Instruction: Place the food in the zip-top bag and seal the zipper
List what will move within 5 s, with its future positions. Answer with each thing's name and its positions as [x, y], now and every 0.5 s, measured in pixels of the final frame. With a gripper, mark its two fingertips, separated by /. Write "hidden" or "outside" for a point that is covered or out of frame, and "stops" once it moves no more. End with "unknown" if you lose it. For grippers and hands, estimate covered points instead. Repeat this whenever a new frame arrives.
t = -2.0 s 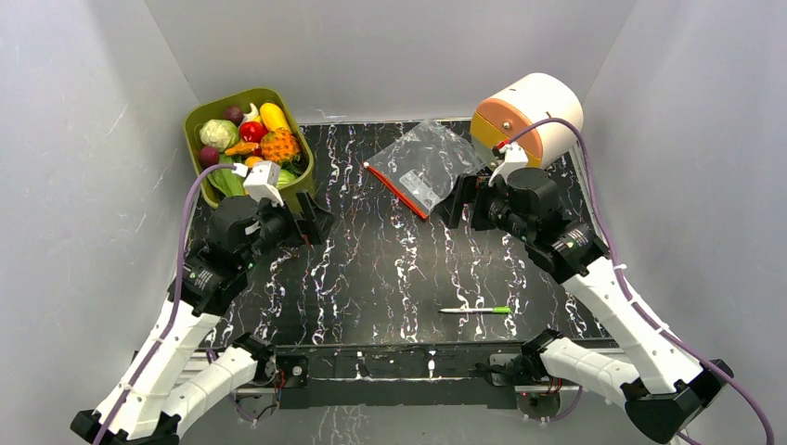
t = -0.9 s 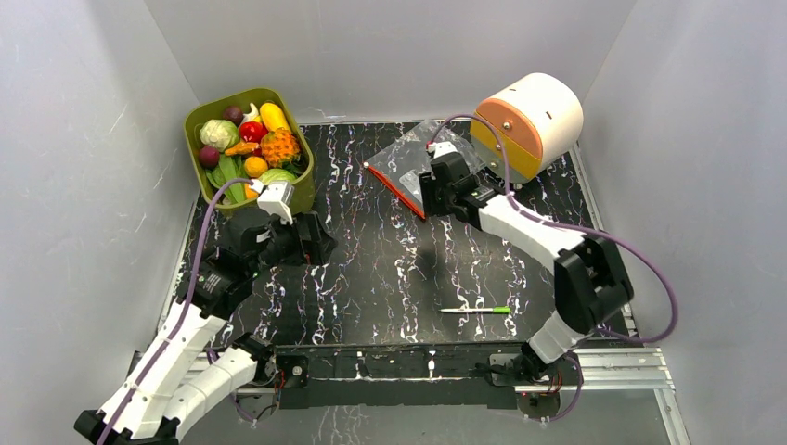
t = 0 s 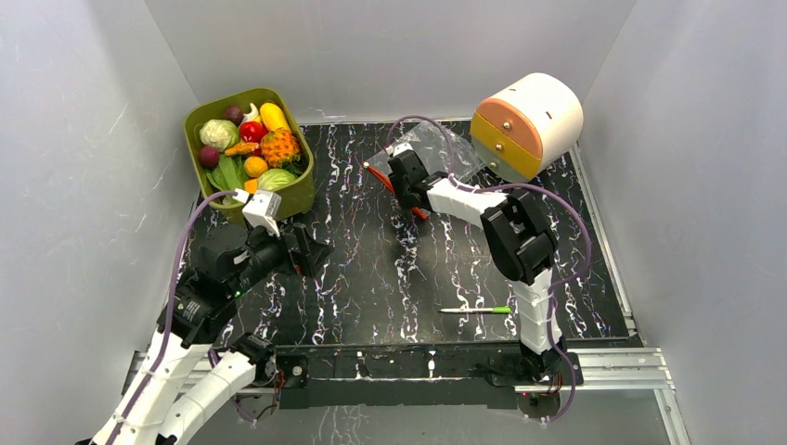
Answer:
clear zip-top bag with red zipper: [424, 168] [425, 168] [432, 178] [412, 206] [384, 221] [387, 228] [387, 234] [387, 240] [383, 234] [386, 219] [393, 223]
robot's left gripper: [303, 238]/[334, 247] [296, 236]/[329, 246] [306, 245]/[337, 253] [324, 250]/[348, 248] [343, 245]/[362, 238] [354, 240]/[366, 232] [358, 236]/[358, 236] [358, 236]/[358, 236] [358, 230]/[358, 230] [344, 219]/[344, 219] [348, 224]/[350, 223]
robot's right gripper: [409, 198]/[418, 194] [413, 201]/[413, 201] [417, 214]/[417, 214] [413, 225]/[413, 225] [395, 236]/[395, 236] [388, 244]/[388, 244] [386, 245]/[386, 245] [373, 232]/[387, 230] [365, 233]/[377, 230] [408, 199]/[408, 199] [413, 197]/[413, 197]

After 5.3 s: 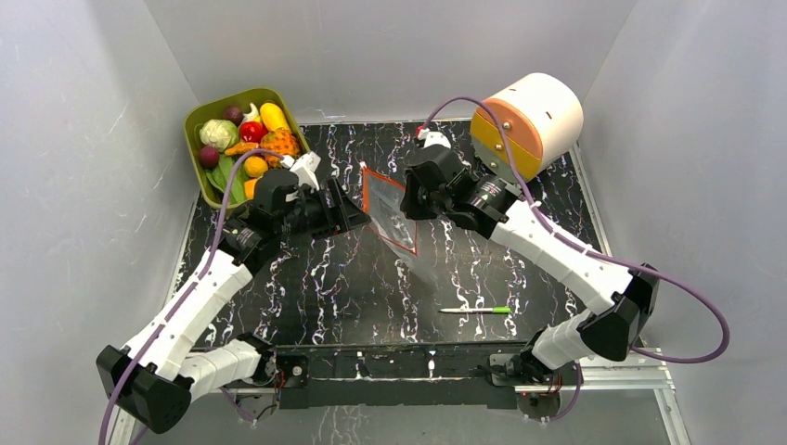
clear zip-top bag with red zipper: [397, 227] [394, 235] [391, 232] [389, 229] [406, 222] [420, 222] [416, 228] stops
robot's left gripper: [351, 224]/[370, 219] [358, 221]/[379, 215] [362, 220]/[362, 220] [347, 221]/[347, 221] [330, 216]/[360, 213] [302, 197]/[339, 194] [259, 178]/[292, 171] [248, 173]/[280, 166] [258, 178]/[290, 171] [268, 179]/[281, 176] [255, 165]/[269, 162]
robot's right gripper: [403, 207]/[403, 207] [393, 218]/[393, 218] [412, 211]/[413, 211] [430, 203]/[430, 203] [427, 203]/[427, 203] [429, 203]/[429, 203] [426, 216]/[426, 216] [420, 216]/[420, 216] stops

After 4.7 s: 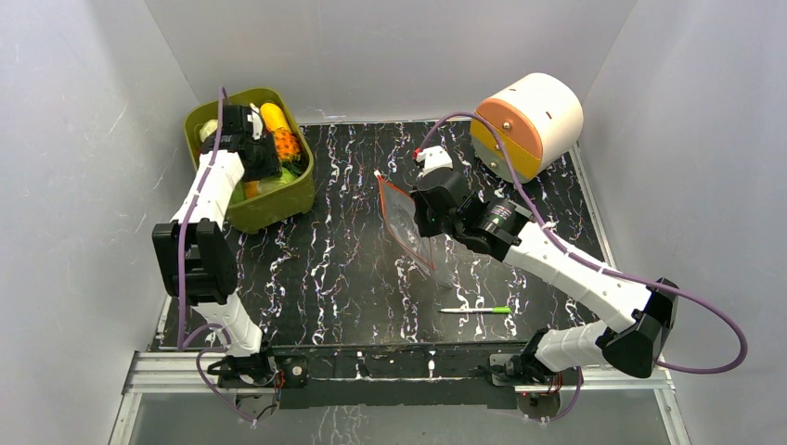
clear zip-top bag with red zipper: [412, 230] [412, 230] [403, 221] [396, 217] [398, 221] [399, 226] [401, 230] [400, 233] [397, 239] [389, 243] [380, 238]
green cabbage: [275, 183] [266, 173] [301, 179] [331, 187] [343, 195] [356, 202] [359, 211] [355, 215] [353, 221] [353, 222] [358, 230]
robot's left gripper: [267, 177]/[279, 174] [254, 165]/[268, 161] [257, 161]/[271, 156] [298, 174]/[308, 170] [343, 186]/[348, 182] [359, 190]/[361, 184] [353, 200]/[358, 195] [346, 208]/[354, 202] [345, 214]/[354, 209] [341, 216]/[351, 210] [338, 216]/[357, 205]
robot's right gripper: [417, 218]/[417, 218] [416, 217]/[416, 217] [413, 216]/[413, 216] [406, 208]/[406, 208] [393, 207]/[393, 207] [389, 208]/[389, 208] [390, 207]/[390, 207] [384, 207]/[384, 207] [374, 215]/[374, 215] stops

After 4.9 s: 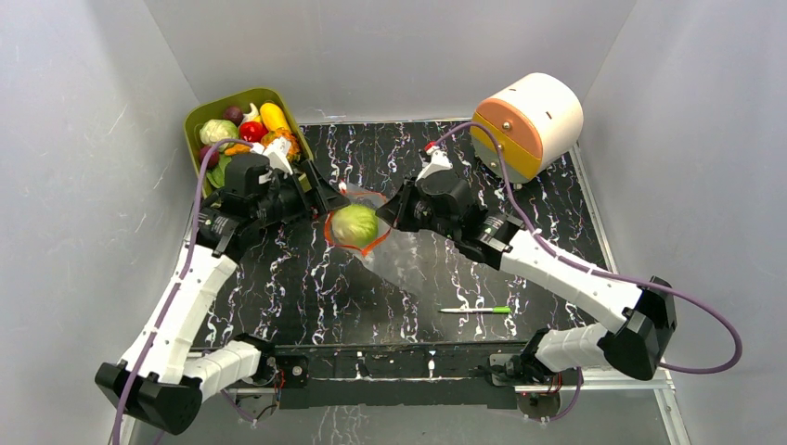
clear zip-top bag with red zipper: [379, 237] [387, 244] [391, 245] [392, 243] [392, 242] [397, 234] [400, 230] [397, 232] [394, 237] stops
green cabbage: [354, 226] [394, 257] [399, 258] [400, 255] [401, 251] [402, 244] [410, 242] [414, 244] [414, 248] [412, 250] [409, 252]
robot's left gripper: [328, 212]/[349, 202] [323, 218]/[344, 211] [341, 229]/[358, 222] [348, 237]/[364, 231] [358, 233]/[358, 233] [363, 212]/[363, 212] [363, 206]/[366, 206] [331, 197]/[362, 192] [281, 168]/[319, 163] [230, 170]/[260, 160] [200, 161]/[230, 152]
robot's right gripper: [377, 212]/[377, 212] [380, 209]/[380, 209] [386, 207]/[386, 207] [390, 204]/[390, 204] [396, 211]/[401, 212] [438, 198]/[438, 198] [428, 203]/[428, 203] [407, 207]/[407, 207] [400, 211]/[400, 211] stops

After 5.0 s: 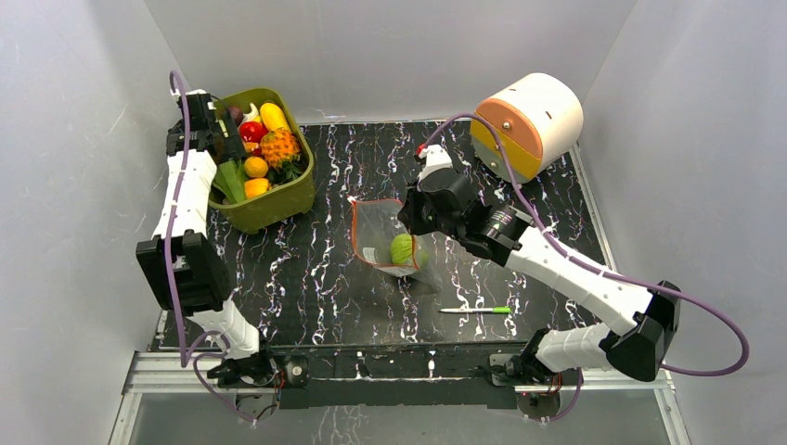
clear zip-top bag with red zipper: [392, 242] [391, 243] [392, 244] [392, 245] [392, 245] [392, 244] [394, 240] [395, 234] [393, 225] [393, 226] [386, 230]
purple sweet potato: hidden hidden hidden hidden hidden hidden [283, 165] [314, 179] [342, 192] [362, 205] [367, 208]
robot's left gripper: [202, 163]/[233, 153] [197, 150]/[220, 143] [208, 157]/[223, 152] [204, 164]/[222, 158] [208, 162]/[217, 159] [208, 156]/[217, 153] [259, 172]/[268, 169] [313, 197]/[319, 195] [332, 206]/[337, 206] [347, 219]/[353, 218] [354, 217]/[362, 217]
robot's right gripper: [400, 215]/[400, 215] [398, 216]/[398, 216] [400, 219]/[400, 219] [400, 219]/[400, 219] [399, 218]/[399, 218] [399, 218]/[399, 218] [403, 210]/[403, 210] [404, 199]/[404, 199] [406, 192]/[406, 192] [396, 188]/[396, 188] [385, 194]/[385, 194]

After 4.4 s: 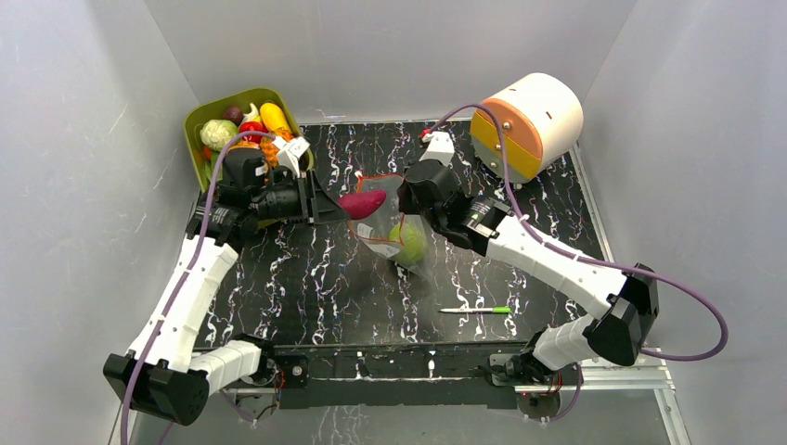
clear zip-top bag with red zipper: [393, 225] [387, 229] [381, 233] [376, 236] [377, 233] [382, 229] [400, 227] stops
green cabbage: [407, 243] [399, 246] [391, 248] [385, 249] [386, 248] [394, 247] [415, 242] stops
purple sweet potato: [362, 204] [367, 207] [372, 210] [376, 215] [379, 220] [385, 218] [398, 216] stops
robot's left gripper: [345, 217]/[350, 217] [352, 219]/[359, 219] [361, 215]/[370, 215] [357, 217]/[380, 220] [351, 204]/[379, 207] [331, 194]/[366, 197] [298, 175]/[333, 171] [270, 169]/[300, 160] [250, 150]/[281, 139] [260, 144]/[290, 135] [263, 151]/[293, 142]
robot's right gripper: [400, 190]/[400, 190] [388, 192]/[388, 192] [383, 203]/[383, 203] [386, 205]/[386, 205] [396, 204]/[396, 204] [404, 199]/[404, 199] [414, 194]/[414, 194] [408, 200]/[408, 200] [404, 204]/[404, 204] stops

